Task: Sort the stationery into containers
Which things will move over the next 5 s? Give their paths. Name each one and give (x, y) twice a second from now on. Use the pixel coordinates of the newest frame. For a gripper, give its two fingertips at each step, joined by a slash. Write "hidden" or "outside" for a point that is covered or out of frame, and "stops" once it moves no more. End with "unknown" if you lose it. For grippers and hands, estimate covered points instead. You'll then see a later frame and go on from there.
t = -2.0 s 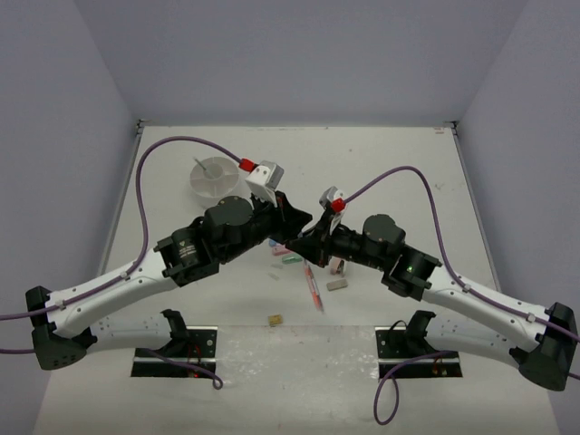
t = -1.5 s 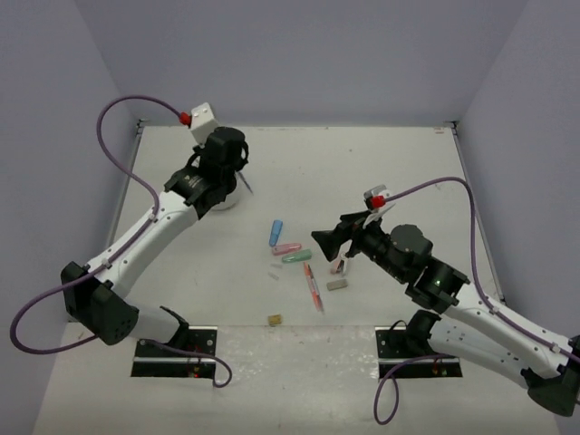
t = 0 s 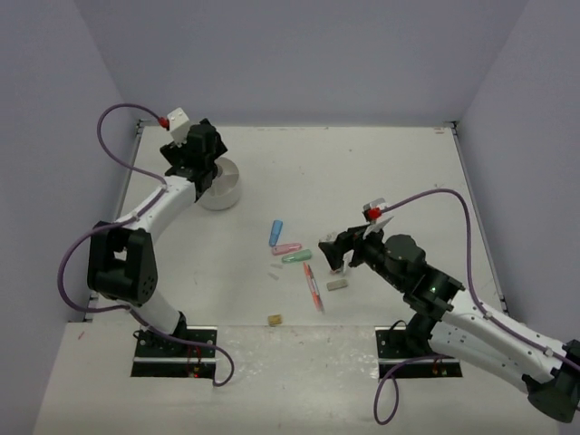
dark purple pen: (315, 288) (315, 288) (315, 288) (314, 288) (310, 289) (309, 289) (312, 288) (313, 288) (315, 284) (333, 276) (348, 273)
orange pen: (313, 286) (313, 286) (313, 286) (310, 287) (304, 288) (292, 290) stops
robot's left gripper: (183, 159)/(210, 142) (180, 179)/(209, 163) (175, 224)/(207, 215) (175, 224)/(208, 216) (177, 224)/(210, 217) (178, 224)/(210, 217) (178, 224)/(211, 217) (178, 224)/(211, 218) (182, 226)/(214, 218) (228, 250)/(258, 240) (254, 265)/(271, 255)
robot's right gripper: (320, 243)/(346, 230) (306, 258)/(319, 253) (317, 279)/(322, 278) (319, 287)/(323, 285) (317, 288)/(322, 287) (308, 286)/(319, 282) (305, 286)/(313, 283) (310, 287)/(316, 285) (312, 285)/(313, 284) (330, 264)/(331, 263) (348, 270)/(349, 270)

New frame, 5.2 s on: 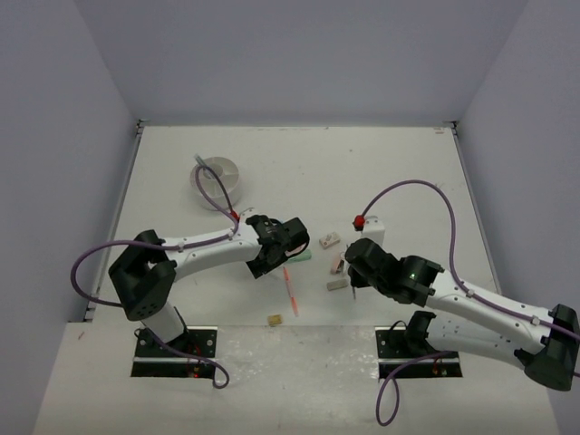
dark purple pen: (352, 273) (353, 273) (353, 273) (350, 274) (323, 279) (304, 279) (308, 276) stops
clear purple pen cap: (274, 275) (274, 275) hidden hidden hidden (301, 225) (299, 226) (296, 225) (295, 224) (297, 224) (299, 227)
robot's left gripper: (258, 269)/(272, 261) (267, 273)/(276, 268) (268, 275)/(271, 274) (266, 277)/(267, 276) (276, 225)/(277, 225) (303, 220)/(303, 220) (300, 222)/(301, 222) (292, 219)/(293, 219) (293, 219)/(294, 220) (295, 219)/(295, 220) (298, 221)/(299, 222)
robot's right gripper: (351, 270)/(352, 270) (352, 270)/(354, 270) (352, 270)/(353, 270) (351, 270)/(353, 269) (316, 281)/(317, 281) (302, 277)/(302, 277) (304, 275)/(305, 274) stops

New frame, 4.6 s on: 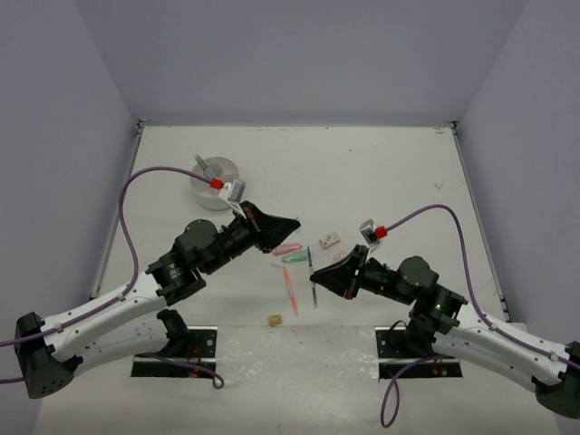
dark purple pen: (313, 277) (308, 276) (304, 274) (304, 269) (303, 269) (303, 269) (303, 267) (302, 260) (299, 251) (294, 245) (292, 245)
clear purple pen cap: (299, 225) (300, 227) (300, 229) (300, 230) (299, 230) (299, 230) (298, 230) (297, 227) (296, 222) (290, 219) (288, 219)
robot's left gripper: (297, 220)/(298, 221) (299, 222)/(300, 223) (299, 224)/(300, 225) (300, 227)/(300, 227) (298, 226)/(299, 226) (298, 226)/(298, 226) (298, 226)/(298, 226) (299, 225)/(299, 226) (296, 220)/(297, 220) (299, 231)/(299, 231) (299, 235)/(299, 235)
robot's right gripper: (311, 276)/(311, 275) (305, 277)/(305, 276) (302, 273)/(303, 272) (303, 268)/(304, 267) (303, 268)/(303, 267) (302, 269)/(302, 268) (302, 267)/(303, 266) (302, 258)/(303, 257) (299, 249)/(299, 248) (293, 246)/(294, 245) (280, 255)/(280, 255)

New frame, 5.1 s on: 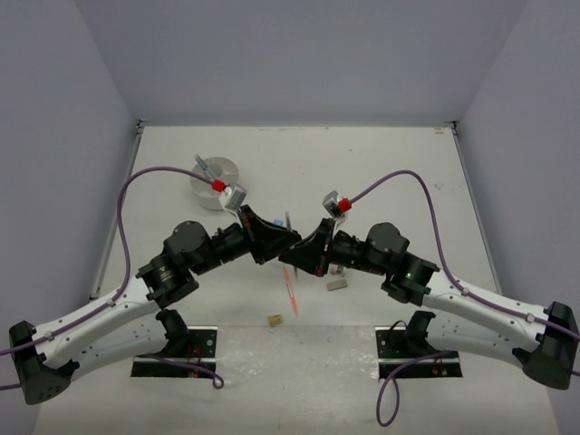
dark purple pen: (292, 246) (293, 246) (292, 241) (287, 230) (284, 227) (284, 233) (285, 238) (285, 241) (284, 236) (274, 204) (269, 188)
clear purple pen cap: (288, 219) (289, 219) hidden (281, 204) (279, 201) (283, 207) (285, 212) hidden hidden hidden (261, 166)
robot's left gripper: (297, 232)/(301, 235) (287, 202)/(303, 212) (297, 214)/(297, 215) (289, 198)/(289, 199) (284, 199)/(284, 199) (277, 210)/(296, 218) (278, 208)/(295, 217) (288, 207)/(293, 210) (291, 212)/(297, 216) (291, 207)/(293, 208) (206, 139)/(209, 138)
robot's right gripper: (279, 256)/(280, 255) (280, 257)/(281, 256) (282, 254)/(282, 253) (276, 233)/(277, 232) (272, 236)/(273, 235) (272, 241)/(273, 239) (272, 245)/(273, 243) (272, 249)/(272, 247) (277, 240)/(278, 239) (277, 243)/(290, 225) (307, 241)/(334, 223)

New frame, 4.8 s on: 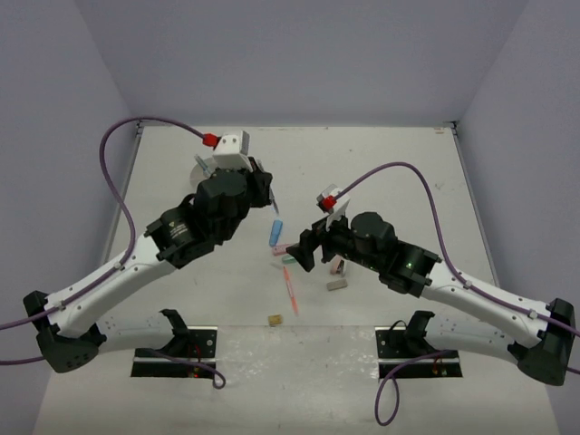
dark purple pen: (269, 188) hidden hidden hidden (204, 169) stops
orange pen: (290, 291) (290, 291) (290, 291) (290, 291) (290, 291) (290, 290) (291, 288) (300, 283) (328, 273) (351, 266) (356, 267)
clear purple pen cap: (261, 166) hidden hidden hidden (196, 162) stops
robot's left gripper: (265, 173)/(267, 173) (191, 134)/(193, 133) (194, 150)/(196, 149) (180, 160)/(207, 142) (152, 194)/(183, 176) (167, 220)/(200, 208) (169, 219)/(202, 208) (171, 221)/(203, 210) (225, 258)/(254, 243) (258, 263)/(278, 248) (264, 267)/(277, 258)
robot's right gripper: (287, 248)/(311, 226) (314, 239)/(342, 223) (315, 237)/(343, 221) (307, 240)/(334, 225) (284, 264)/(297, 261) (292, 288)/(298, 286) (290, 291)/(294, 290) (296, 289)/(297, 289) (323, 262)/(325, 262) (352, 269)/(354, 269) (356, 269)/(358, 269)

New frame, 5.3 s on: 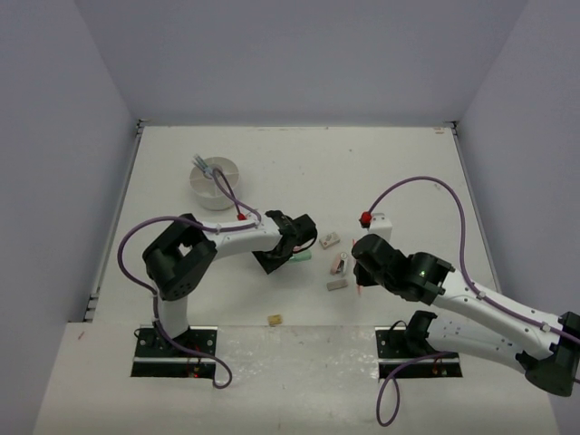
orange pen: (356, 267) (349, 269) (318, 274) (294, 277) (298, 271) (300, 265) (300, 255) (295, 243) stops
robot's left gripper: (266, 267)/(275, 260) (268, 263)/(268, 263) (288, 217)/(289, 217) (292, 219)/(292, 219) (295, 223)/(296, 223) (297, 225)/(297, 225) (300, 222)/(300, 222) (293, 221)/(300, 224) (298, 222)/(298, 223) (301, 227)/(303, 229) (285, 196)/(301, 205)
robot's right gripper: (356, 269)/(358, 269) (350, 271)/(352, 271) (299, 290)/(300, 289) (294, 280)/(295, 279) (297, 274)/(298, 273) (298, 268)/(299, 267) (298, 258)/(299, 257) (299, 246)/(300, 245) (289, 249)/(291, 247) (276, 259)/(277, 258) (276, 258)/(277, 257)

